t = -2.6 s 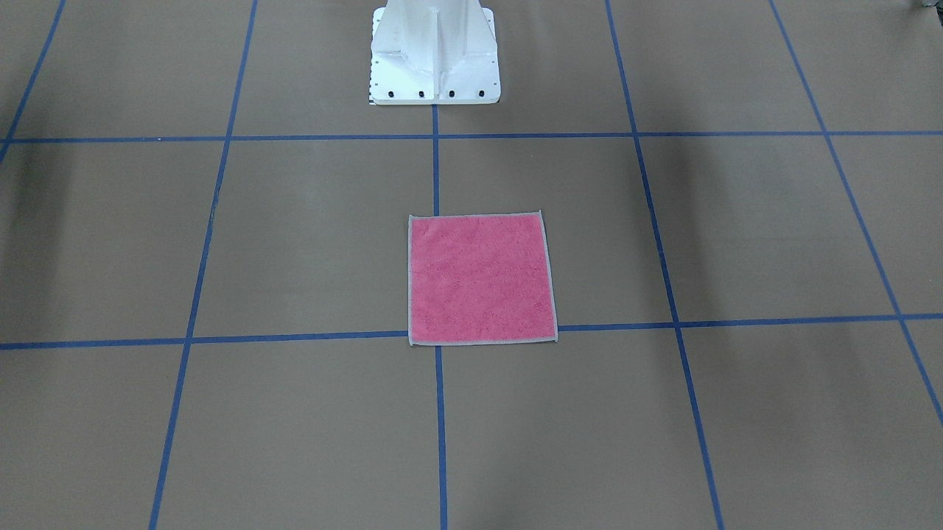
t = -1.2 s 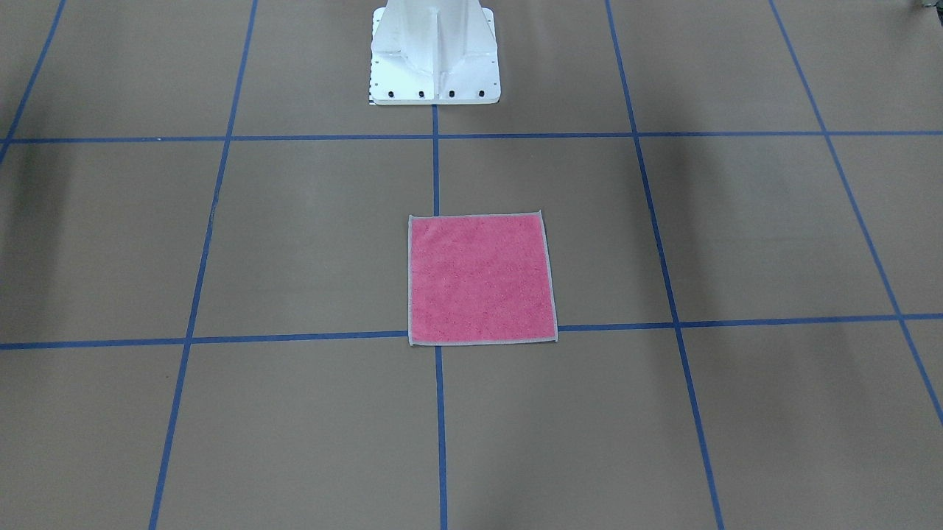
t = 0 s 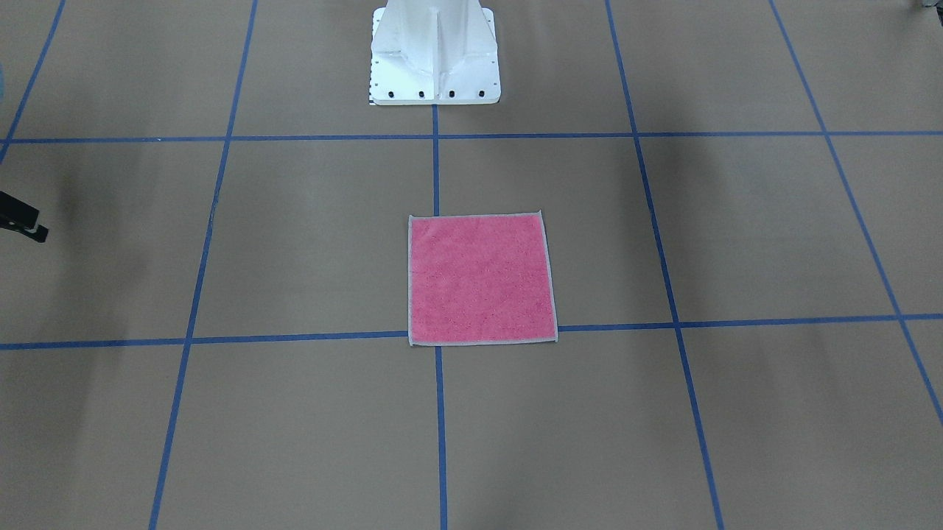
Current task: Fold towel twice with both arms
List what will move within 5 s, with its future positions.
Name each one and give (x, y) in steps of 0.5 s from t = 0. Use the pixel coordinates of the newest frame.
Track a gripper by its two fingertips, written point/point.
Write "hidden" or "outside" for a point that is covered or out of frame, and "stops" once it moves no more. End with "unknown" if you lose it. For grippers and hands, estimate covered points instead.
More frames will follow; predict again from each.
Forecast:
robot's left gripper: outside outside/(911, 196) (878, 221)/(830, 220) (837, 228)/(790, 228) (814, 232)/(767, 231) (809, 232)/(762, 232) stops
robot's right gripper: (52, 233)/outside (190, 236)/(142, 232) (323, 224)/(279, 215) (388, 211)/(349, 199) (413, 218)/(380, 203) (428, 222)/(396, 207) (426, 223)/(398, 209) (425, 223)/(400, 211) (423, 221)/(404, 212) (415, 216)/(415, 216) (408, 222)/(408, 222)

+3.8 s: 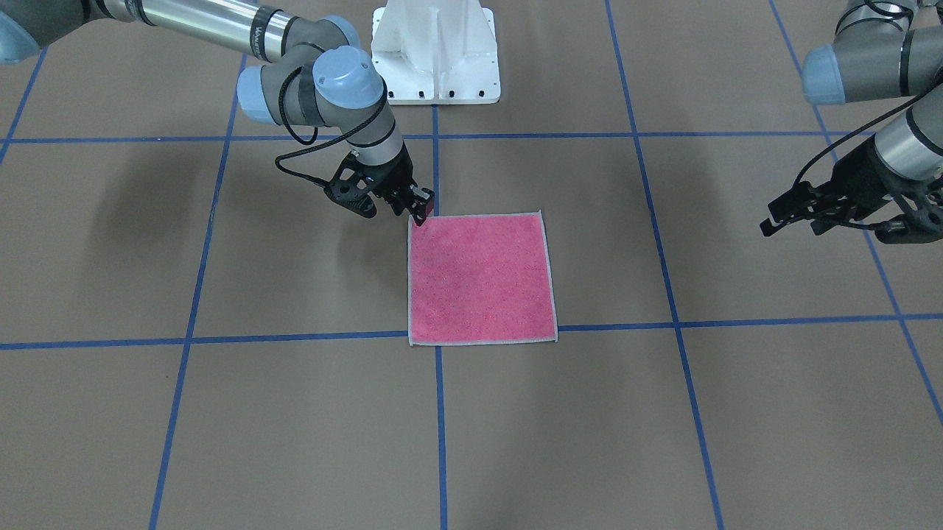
pink and grey towel: (482, 278) (480, 279) (478, 279) (470, 274) (456, 264) (443, 254) (438, 249) stops
robot's left gripper: (811, 232)/(764, 232) (812, 231)/(765, 232) (811, 232)/(764, 233) (777, 237)/(731, 240) (694, 239)/(648, 248) (602, 220)/(558, 233) (546, 199)/(504, 210) (522, 186)/(488, 195) (515, 178)/(484, 185) (513, 178)/(487, 185) (506, 179)/(486, 185)
robot's right gripper: (425, 222)/(402, 211) (419, 219)/(410, 214) (413, 218)/(413, 218) (398, 223)/(398, 223) (381, 211)/(381, 211) (377, 188)/(377, 188) (377, 180)/(377, 180) stops

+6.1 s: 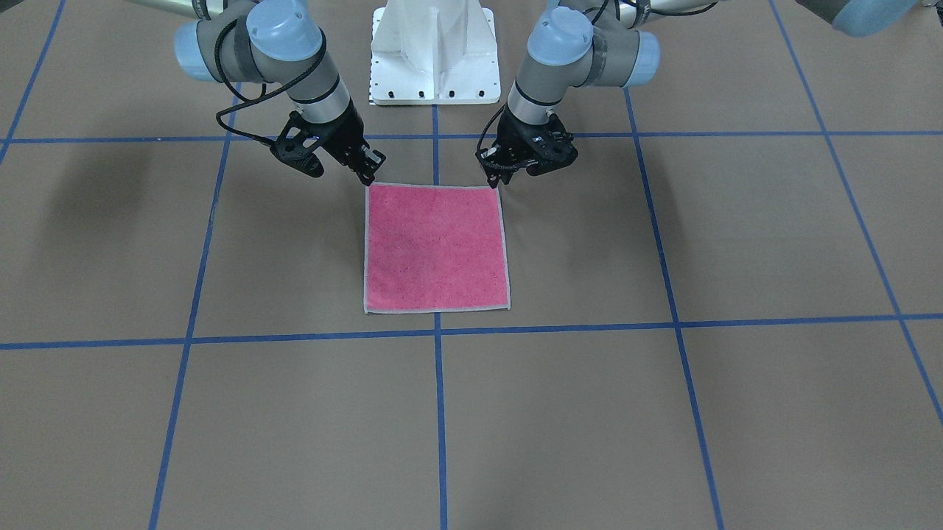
robot's left gripper: (502, 183)/(490, 186) (498, 185)/(489, 188) (492, 187)/(492, 187) (491, 179)/(491, 179) (490, 177)/(490, 177) (490, 176)/(489, 176) (487, 177)/(486, 177) (491, 202)/(491, 202) (490, 229)/(489, 229) (498, 248)/(498, 248) (501, 263)/(501, 263)
robot's right gripper: (372, 181)/(372, 181) (372, 181)/(372, 181) (372, 181)/(372, 181) (372, 177)/(372, 177) (370, 173)/(370, 173) (372, 167)/(372, 167) (370, 170)/(370, 170) (361, 196)/(361, 196) (363, 222)/(363, 222) (362, 250)/(362, 250) (364, 268)/(364, 268)

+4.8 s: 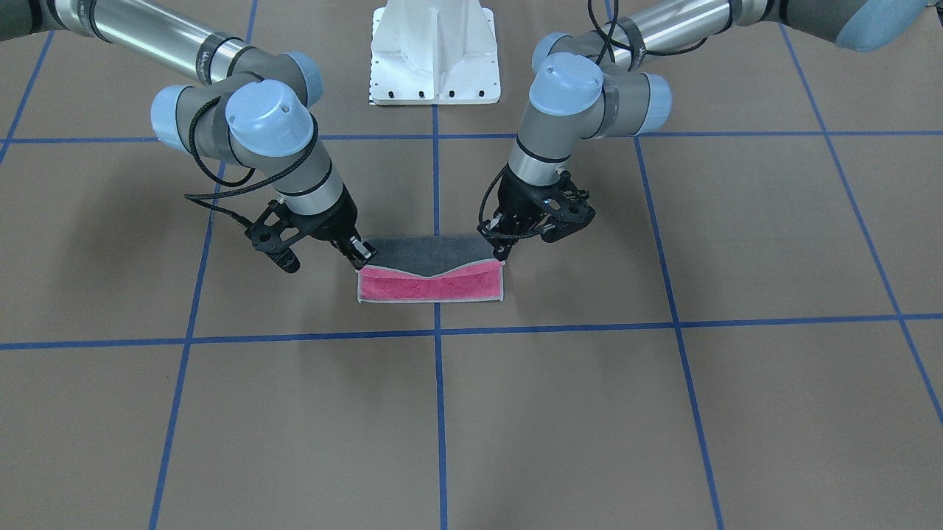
robot's left gripper: (498, 258)/(498, 258) (503, 266)/(503, 266) (504, 271)/(504, 271) (504, 277)/(504, 277) (507, 277)/(501, 280) (524, 269)/(488, 286) (525, 262)/(487, 280) (527, 256)/(487, 275) stops
robot's right gripper: (362, 262)/(362, 262) (365, 270)/(365, 270) (364, 274)/(364, 274) (365, 274)/(365, 274) (367, 279)/(363, 275) (376, 288)/(351, 266) (371, 266)/(339, 236) (374, 257)/(356, 232) (377, 262)/(361, 240) (377, 262)/(362, 242) (373, 256)/(366, 247)

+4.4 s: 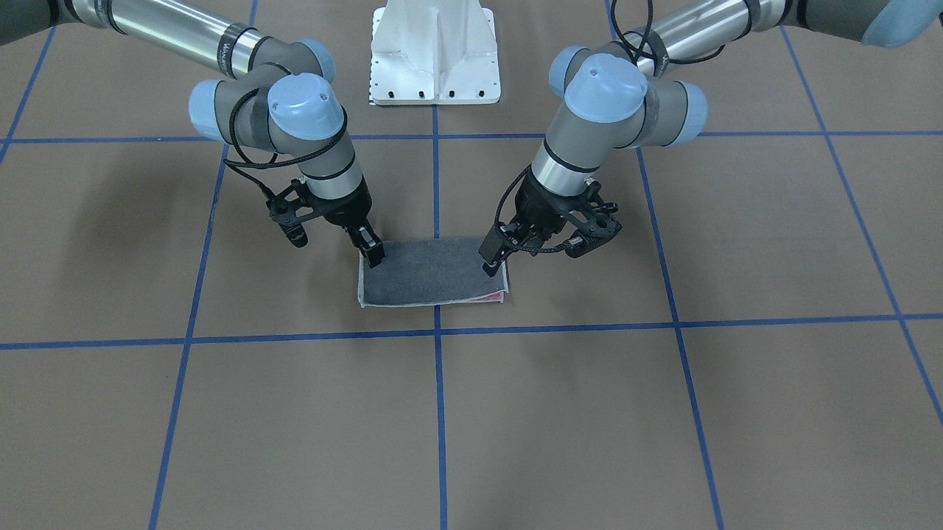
pink and grey towel: (433, 272) (433, 271) (433, 270) (433, 264) (432, 243) (433, 223) (438, 205) stops
robot's left gripper: (528, 255)/(488, 273) (528, 255)/(489, 273) (528, 255)/(489, 273) (528, 255)/(489, 274) (531, 256)/(492, 274) (538, 256)/(499, 275) (541, 256)/(502, 276) (539, 247)/(501, 265) (520, 225)/(484, 238) (510, 218)/(480, 229) (505, 223)/(481, 232)
robot's right gripper: (377, 263)/(362, 243) (375, 259)/(364, 245) (371, 250)/(370, 249) (376, 236)/(376, 235) (390, 204)/(389, 204) (412, 160)/(412, 160) (422, 145)/(419, 141) (417, 165)/(396, 140) (386, 201)/(359, 174) (376, 214)/(348, 187) (373, 217)/(345, 189)

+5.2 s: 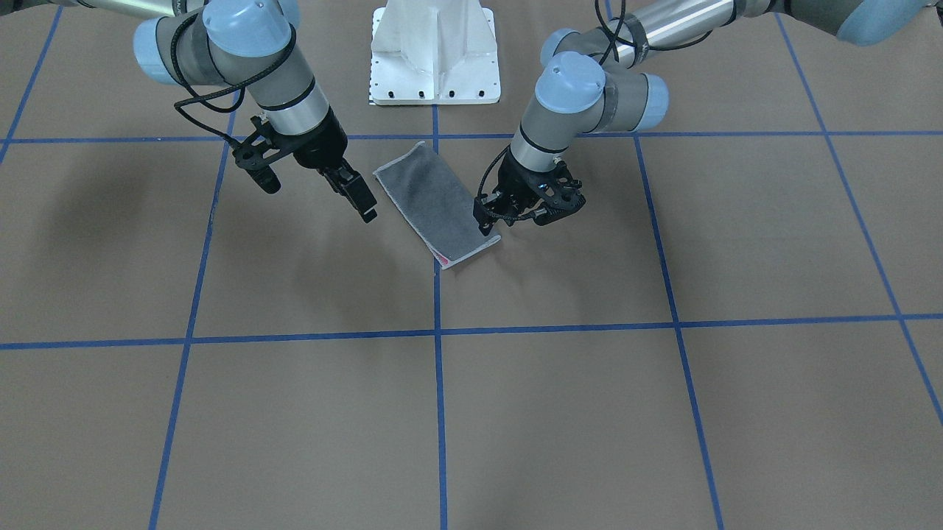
pink and grey towel: (438, 205) (438, 205) (438, 206) (438, 207) (439, 209) (444, 228) (445, 237) (445, 244) (445, 251) stops
robot's left gripper: (506, 224)/(481, 233) (503, 227)/(484, 235) (499, 231)/(482, 238) (493, 235)/(487, 238) (490, 242)/(490, 242) (476, 268)/(476, 268) (464, 299)/(462, 300) (473, 290)/(449, 298) (504, 247)/(471, 260) (491, 217)/(467, 226) (479, 201)/(463, 206)
robot's right gripper: (372, 217)/(344, 190) (371, 218)/(344, 190) (370, 218)/(343, 190) (369, 220)/(341, 191) (367, 221)/(340, 192) (366, 222)/(339, 193) (363, 223)/(336, 195) (356, 228)/(330, 199) (347, 234)/(322, 204) stops

